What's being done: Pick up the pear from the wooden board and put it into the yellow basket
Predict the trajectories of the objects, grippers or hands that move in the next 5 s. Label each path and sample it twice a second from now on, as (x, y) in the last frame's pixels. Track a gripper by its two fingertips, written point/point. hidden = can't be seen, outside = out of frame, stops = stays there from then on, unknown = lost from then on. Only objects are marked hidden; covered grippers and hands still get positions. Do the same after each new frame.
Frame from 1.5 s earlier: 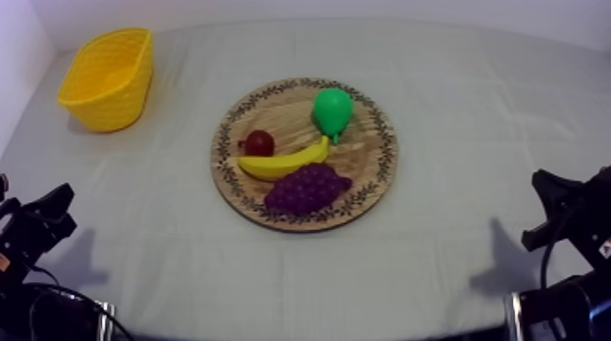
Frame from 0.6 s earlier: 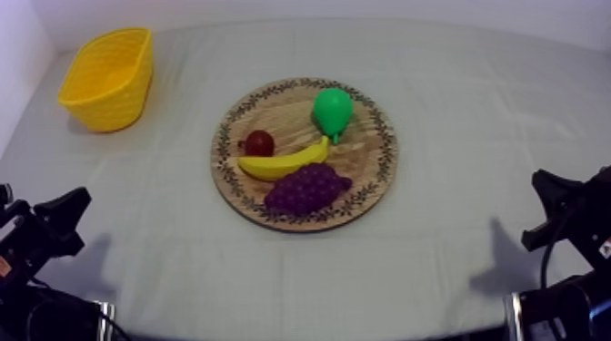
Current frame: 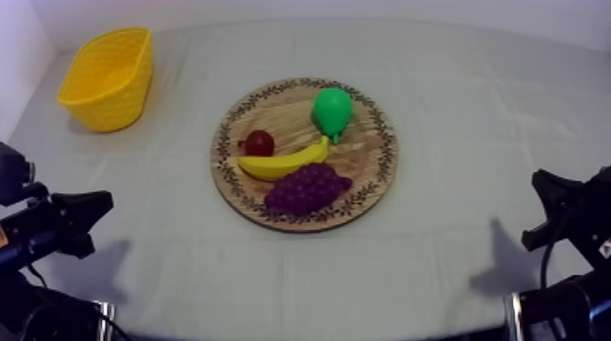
robot's left gripper: (110, 199)/(110, 199) (121, 168)/(121, 168) (170, 123)/(170, 123) (236, 93)/(236, 93) (284, 80)/(284, 80) (324, 74)/(327, 74) (315, 78)/(354, 78) (293, 82)/(353, 79) (295, 98)/(358, 98) (300, 108)/(359, 110) (300, 111)/(356, 113)

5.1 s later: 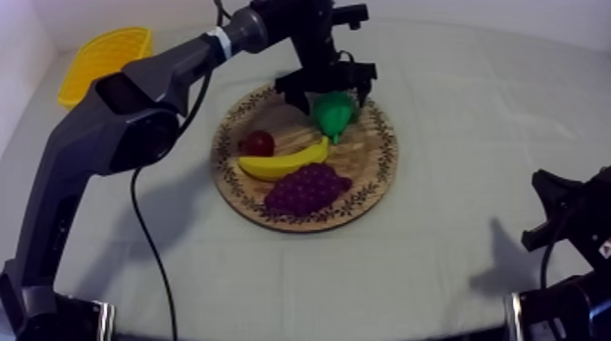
green toy pear: (332, 112) (334, 115) (335, 108) (334, 84) (283, 65) (199, 49) (119, 41) (74, 42) (77, 46) (95, 57) (115, 66)
robot's left gripper: (302, 111)/(356, 113) (310, 115)/(350, 117) (310, 104)/(353, 106) (308, 78)/(358, 81) (275, 60)/(328, 60) (191, 48)/(239, 40) (96, 53)/(139, 38) (51, 54)/(88, 37) (60, 57)/(94, 41) (82, 68)/(115, 55) (84, 74)/(127, 57)

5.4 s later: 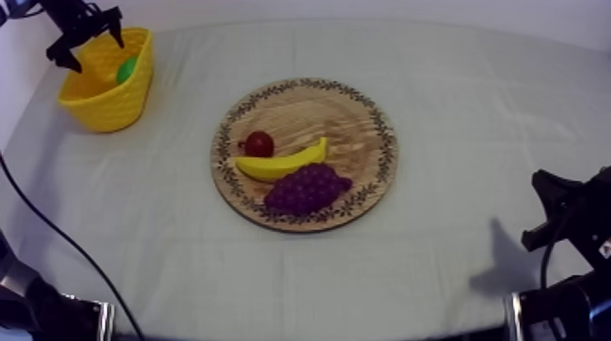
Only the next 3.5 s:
robot's left gripper: (80, 72)/(125, 55) (74, 54)/(109, 40) (66, 53)/(79, 48) (55, 63)/(55, 63) (42, 83)/(42, 83) (32, 120)/(33, 120) (50, 172)/(50, 172) (68, 188)/(68, 188)

